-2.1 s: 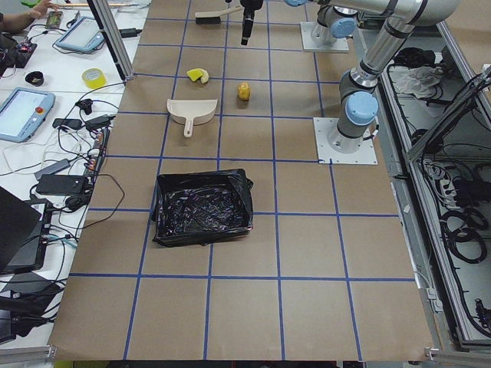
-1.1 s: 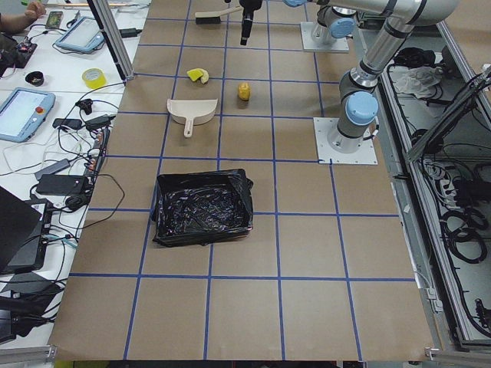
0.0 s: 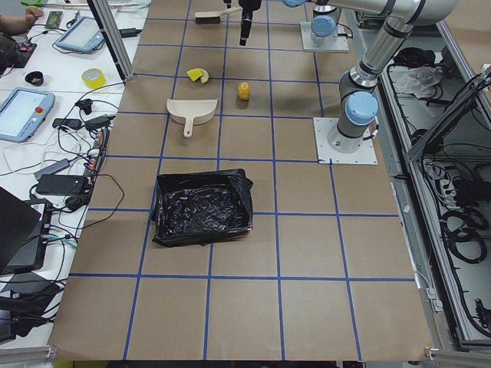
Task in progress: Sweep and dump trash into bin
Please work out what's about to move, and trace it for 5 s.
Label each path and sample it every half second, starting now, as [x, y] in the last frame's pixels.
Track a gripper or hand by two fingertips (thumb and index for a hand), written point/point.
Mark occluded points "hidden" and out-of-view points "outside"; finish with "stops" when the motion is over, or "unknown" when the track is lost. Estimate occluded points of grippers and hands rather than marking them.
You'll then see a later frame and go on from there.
beige hand brush with black bristles: [213, 16] [213, 16] [212, 15] [210, 13] [209, 10] [204, 24] [199, 42] [200, 59] [200, 76] [202, 90] [202, 95]
yellow sponge piece: [194, 74] [194, 74] [194, 74] [194, 74] [194, 74] [194, 74] [195, 76] [199, 84] [203, 92] [208, 102] [212, 110]
pale curved croissant: [203, 75] [203, 75] [203, 75] [203, 75] [203, 75] [203, 75] [203, 76] [206, 84] [210, 92] [210, 101] [207, 110]
person's hand: [35, 14]/[43, 13] [35, 14]/[43, 13] [35, 14]/[43, 13] [35, 15]/[43, 13] [35, 17]/[42, 14] [31, 19]/[38, 17] [28, 22]/[34, 21] [26, 24]/[33, 24] [25, 26]/[31, 26] stops
robot's left gripper: [242, 46]/[243, 32] [242, 46]/[243, 32] [242, 46]/[243, 32] [242, 46]/[243, 32] [243, 46]/[244, 32] [239, 51]/[240, 37] [234, 58]/[236, 45] [208, 79]/[218, 66] [188, 99]/[204, 89] [176, 111]/[195, 105] [173, 113]/[193, 108]
robot's right gripper: [230, 11]/[228, 2] [235, 16]/[234, 8] [236, 16]/[235, 13] [235, 14]/[234, 11] [233, 10]/[233, 7] [232, 20]/[232, 17] [224, 45]/[224, 41] [221, 64]/[221, 61] [227, 79]/[227, 76] [226, 94]/[226, 91] [225, 99]/[225, 97]

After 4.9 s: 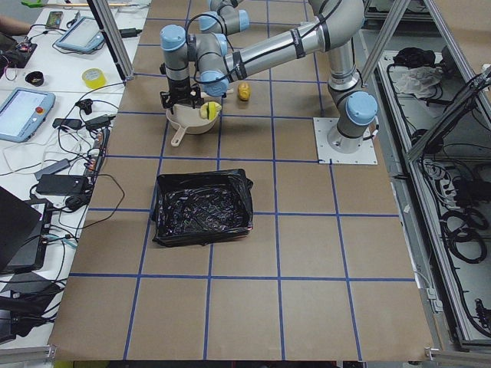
beige hand brush with black bristles: [203, 96] [201, 94] [200, 74] [200, 52] [206, 55] [216, 70] [218, 80] [213, 84] [200, 80] [189, 77] [189, 81]
robot's left gripper: [173, 113]/[193, 108] [173, 113]/[193, 108] [172, 114]/[192, 110] [169, 123]/[188, 122] [170, 134]/[189, 135] [173, 137]/[190, 138] [179, 138]/[187, 138] stops
robot's right gripper: [225, 99]/[226, 96] [224, 98]/[225, 95] [220, 77]/[221, 74] [223, 52]/[224, 49] [229, 57]/[231, 53] [244, 77]/[246, 73] [249, 85]/[251, 82] [243, 90]/[244, 86] [222, 83]/[223, 79] [215, 86]/[216, 83] [218, 93]/[219, 89]

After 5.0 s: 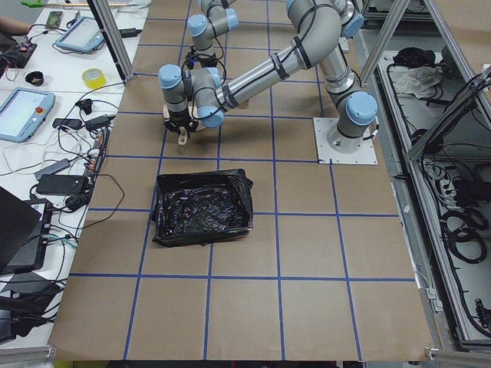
beige hand brush with black bristles: [189, 81] hidden hidden hidden [235, 61] [241, 64] [246, 72] [241, 85] [230, 96] [226, 94] [218, 73]
beige dustpan: [187, 119] [188, 119] [190, 118] [201, 118] [223, 119] [236, 119] [239, 118] [239, 117] stops
orange-yellow potato-shaped lump: hidden hidden hidden hidden [244, 91] hidden hidden hidden [233, 103] [234, 107] hidden
robot's left gripper: [182, 137]/[189, 137] [182, 137]/[190, 137] [182, 136]/[190, 136] [196, 139]/[204, 139] [219, 138]/[226, 138] [233, 138]/[240, 138] [235, 136]/[242, 136] stops
robot's right gripper: [218, 93]/[219, 90] [224, 106]/[224, 102] [226, 102]/[226, 99] [234, 69]/[234, 65] [251, 61]/[251, 57] [269, 65]/[270, 62] [280, 77]/[280, 73] [271, 92]/[272, 88] [260, 103]/[261, 99] [259, 96]/[259, 92] [256, 84]/[256, 81]

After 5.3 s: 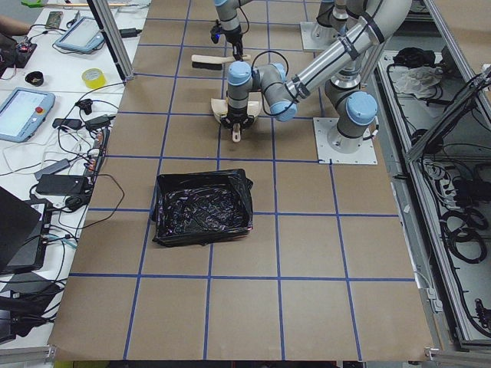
beige hand brush with black bristles: [213, 61] [209, 45] [205, 29] [202, 13] stops
beige dustpan: [236, 113] [230, 126] [224, 139] [218, 152] [219, 176] [218, 198] [214, 202] [209, 200] [205, 197] [198, 194] [190, 192]
yellow sponge piece: hidden hidden hidden [228, 163] [232, 185] [229, 201] [221, 206] [212, 207] [202, 208] [201, 214] [205, 224]
pale curved croissant: hidden hidden hidden [217, 161] [221, 184] [220, 201] hidden hidden hidden hidden hidden
orange-yellow potato-shaped lump: hidden hidden hidden [215, 143] [217, 166] [218, 184] [208, 190] [195, 192] [181, 193] hidden hidden
person's hand: [24, 27]/[30, 28] [24, 27]/[30, 28] [24, 27]/[30, 28] [24, 27]/[30, 28] [24, 27]/[30, 28] [24, 27]/[30, 28] [29, 25]/[37, 25] [36, 22]/[47, 22] [43, 19]/[57, 19] [38, 27]/[54, 27] [27, 40]/[43, 40]
robot's left gripper: [233, 133]/[240, 133] [230, 136]/[237, 136] [230, 152]/[238, 150] [240, 179]/[248, 174] [250, 208]/[258, 201] [245, 229]/[254, 223] [232, 229]/[243, 224] [220, 221]/[231, 218] [207, 197]/[218, 195] [202, 197]/[214, 196] [188, 202]/[200, 203]
robot's right gripper: [245, 69]/[245, 66] [226, 30]/[226, 27] [225, 14]/[225, 11] [225, 14]/[225, 11] [225, 16]/[225, 13] [225, 17]/[225, 14] [225, 17]/[225, 15] [224, 18]/[224, 10] [223, 16]/[223, 7] stops

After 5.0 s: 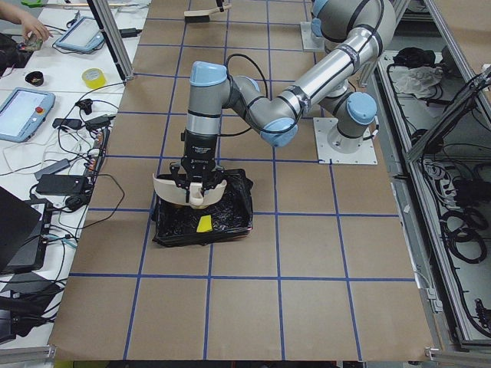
beige dustpan: [190, 192] [186, 155] [182, 119] [178, 82] [183, 90] [188, 101] [192, 110] [194, 112] stops
person's hand: [27, 41]/[43, 41] [25, 38]/[38, 37] [24, 35]/[33, 34] [22, 32]/[29, 31] [29, 36]/[36, 36] [36, 40]/[44, 41] [41, 44]/[50, 45] stops
robot's left gripper: [188, 202]/[200, 202] [176, 166]/[187, 167] [173, 124]/[183, 125] [178, 107]/[186, 107] [183, 114]/[190, 113] [187, 123]/[194, 123] [188, 126]/[195, 126] [189, 129]/[196, 129] [184, 126]/[203, 127] [182, 105]/[203, 105] [183, 85]/[204, 83]

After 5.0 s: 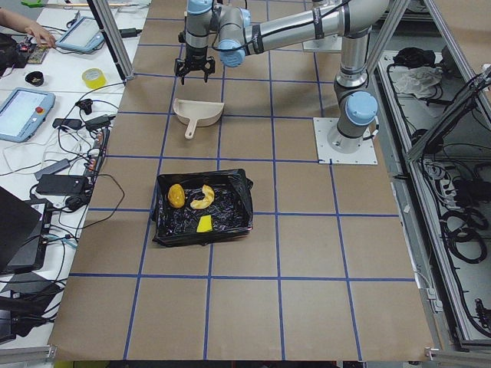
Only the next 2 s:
person's hand: [38, 43]/[50, 46] [23, 34]/[32, 34] [14, 33]/[22, 30] [18, 43]/[25, 42] [18, 44]/[25, 43]
robot's left gripper: [183, 85]/[204, 83] [188, 75]/[205, 68] [204, 62]/[217, 50] [224, 51]/[233, 36] [235, 50]/[238, 33]
robot's right gripper: [222, 12]/[223, 3] [222, 12]/[223, 3] [222, 11]/[222, 2] [220, 5]/outside outside

